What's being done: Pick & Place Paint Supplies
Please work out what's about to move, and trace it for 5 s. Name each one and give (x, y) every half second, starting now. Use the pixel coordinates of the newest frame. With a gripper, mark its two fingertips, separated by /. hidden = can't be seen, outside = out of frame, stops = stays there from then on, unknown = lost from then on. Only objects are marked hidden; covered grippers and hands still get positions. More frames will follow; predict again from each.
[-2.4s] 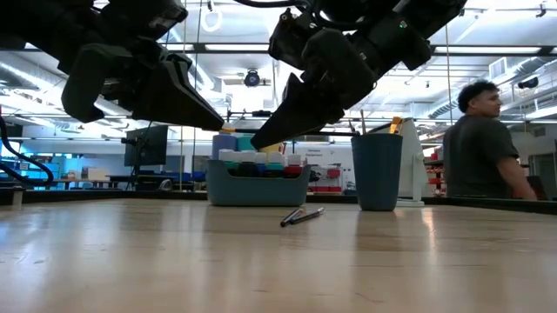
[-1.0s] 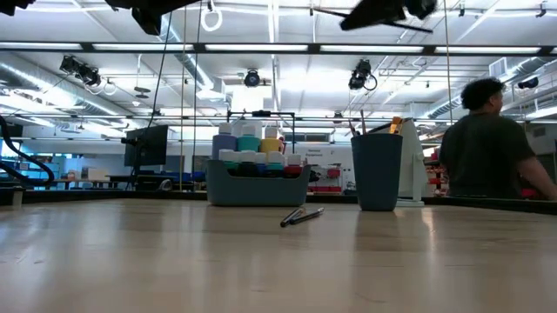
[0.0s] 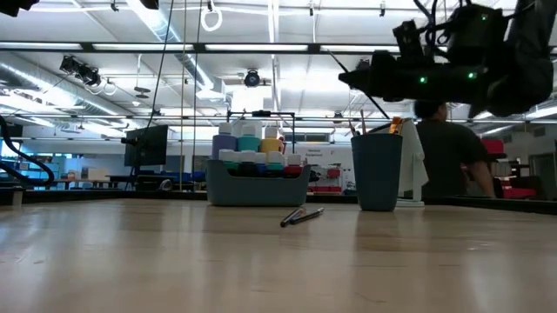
thin black paintbrush: (356, 83) (362, 117) (368, 144) (371, 156) (372, 159) (372, 159) (372, 159) hidden hidden hidden hidden
black paintbrush with silver ferrule: (307, 217) (307, 217) (307, 217) (307, 217) (307, 217) (307, 217) (307, 217) (307, 217) (306, 217) (298, 214) (302, 192)
black paintbrush with gold ferrule: (293, 217) (293, 217) (293, 217) (293, 217) (293, 217) (293, 217) (293, 217) (293, 217) (293, 217) (259, 211) (241, 208)
robot's left gripper: outside outside outside outside outside outside outside outside outside stops
robot's right gripper: (339, 76)/(340, 76) (341, 106)/(342, 106) (340, 105)/(343, 106) (339, 102)/(342, 102) (335, 54)/(339, 55) (299, 69)/(297, 69) (329, 166)/(318, 162) (328, 211)/(316, 203) (329, 214)/(316, 208) (332, 214)/(331, 214) (338, 186)/(338, 186)

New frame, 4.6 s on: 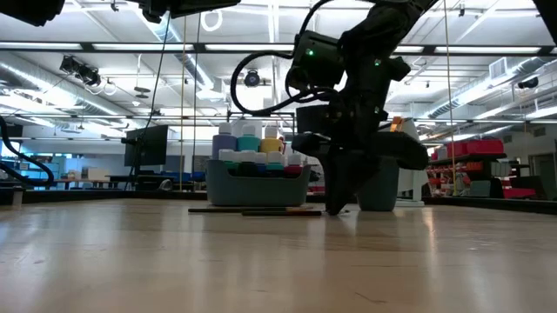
black paintbrush with silver ferrule: (296, 213) (304, 187) (313, 166) (317, 156) (302, 215) (302, 215) (302, 215) (306, 203) (313, 183) (320, 163) (343, 117)
black paintbrush with gold ferrule: (251, 210) (239, 208) (230, 206) stops
robot's left gripper: (237, 0)/outside (237, 0)/outside (237, 1)/outside (251, 38)/(256, 33) (269, 119)/(267, 106) (254, 144)/(251, 134) (255, 144)/(253, 136) (255, 144)/(253, 136) (255, 144)/(253, 136) (255, 136)/(259, 132) (242, 101)/(251, 99)
robot's right gripper: (335, 215)/(334, 215) (339, 177)/(339, 177) (346, 155)/(346, 155) (330, 144)/(330, 144) (318, 146)/(318, 146) (367, 210)/(359, 206) (367, 218)/(357, 211) (366, 217)/(357, 210) (368, 219)/(368, 218) (366, 141)/(366, 141) (382, 68)/(382, 68)

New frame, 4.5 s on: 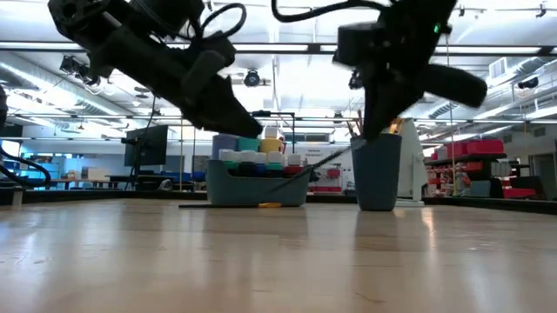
black paintbrush with silver ferrule: (320, 163) (343, 117) (365, 71) (381, 83) (379, 123) (372, 152) (370, 158) stops
robot's left gripper: (255, 136)/(259, 132) (242, 101)/(251, 99) (240, 106)/(249, 105) (239, 107)/(249, 106) (239, 107)/(249, 106) (237, 111)/(248, 109) (220, 140)/(229, 138) (194, 174)/(201, 174) (182, 181)/(185, 182) (198, 196)/(201, 200) (198, 215)/(200, 216)
robot's right gripper: (366, 141)/(366, 141) (382, 68)/(382, 68) (393, 42)/(393, 42) (400, 51)/(400, 51) (395, 83)/(395, 83) (392, 117)/(387, 115) (368, 101)/(361, 94) (358, 74)/(357, 67) (309, 42)/(311, 47) (258, 47)/(263, 50) (252, 44)/(261, 51)

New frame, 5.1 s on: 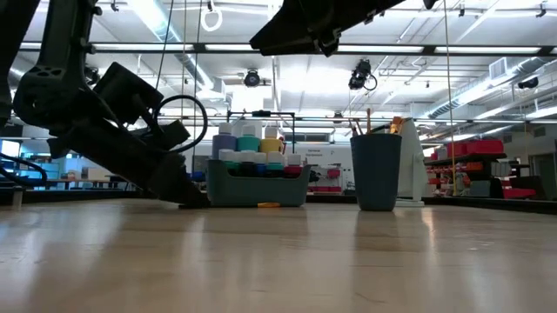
black paintbrush with gold ferrule: (230, 206) (234, 209) (233, 211) (229, 212) (229, 212) (229, 212) (230, 211) (243, 204) (262, 192) (345, 199) (350, 209)
robot's left gripper: (199, 215)/(199, 215) (207, 205)/(207, 205) (201, 207)/(201, 207) (198, 212)/(198, 212) (200, 210)/(200, 210) (200, 210)/(200, 210) (200, 210)/(200, 210) (201, 209)/(201, 209) (202, 207)/(202, 207) (204, 204)/(204, 204) (248, 170)/(247, 167)
robot's right gripper: (252, 44)/(261, 51) (252, 44)/(260, 54) (264, 134)/(268, 140) (288, 194)/(292, 190) (298, 213)/(303, 210) (297, 220)/(300, 218) (297, 227)/(297, 226) (309, 188)/(309, 188) (323, 183)/(323, 183) (351, 88)/(351, 88) (368, 128)/(367, 128)

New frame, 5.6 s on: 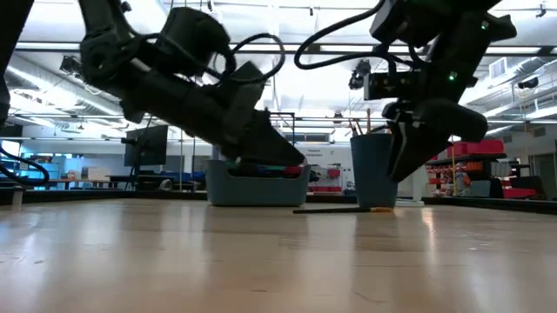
black paintbrush with gold ferrule: (343, 210) (343, 210) (350, 213) (359, 216) (364, 217) (364, 216) (364, 215) (360, 170) (363, 87) (367, 70) (375, 83)
robot's left gripper: (294, 162)/(300, 160) (320, 203)/(328, 206) (317, 234)/(318, 234) (329, 251)/(329, 252) (329, 248)/(330, 249) (331, 244)/(332, 244) (334, 239)/(334, 240) (333, 186)/(338, 188) (298, 83)/(304, 79) (243, 47)/(248, 44) (218, 51)/(225, 49)
robot's right gripper: (395, 180)/(390, 175) (391, 180)/(386, 177) (391, 181)/(386, 177) (409, 186)/(401, 184) (460, 227)/(446, 223) (450, 226)/(438, 222) (441, 222)/(440, 222) (429, 181)/(429, 181) (416, 81)/(416, 81) (401, 55)/(401, 55) (393, 50)/(393, 50)

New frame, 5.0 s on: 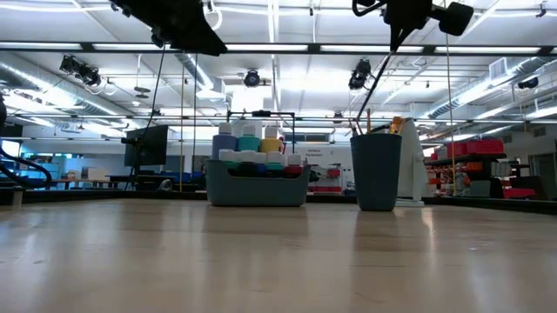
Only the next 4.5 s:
black paintbrush with gold ferrule: (375, 83) (369, 112) (370, 147) (371, 155) stops
robot's left gripper: (218, 51)/(225, 49) (216, 53)/(222, 53) (194, 13)/(200, 8) outside outside (142, 0)/outside (141, 22)/(139, 14) (151, 59)/(151, 54) (153, 72)/(152, 65) (153, 70)/(152, 65)
robot's right gripper: (393, 50)/(393, 50) (374, 67)/(374, 67) (376, 107)/(373, 107) (368, 111)/(363, 109) (372, 85)/(371, 84) outside (358, 13)/(358, 14) (398, 40)/(397, 41) (425, 36)/(425, 37) (429, 52)/(428, 53)

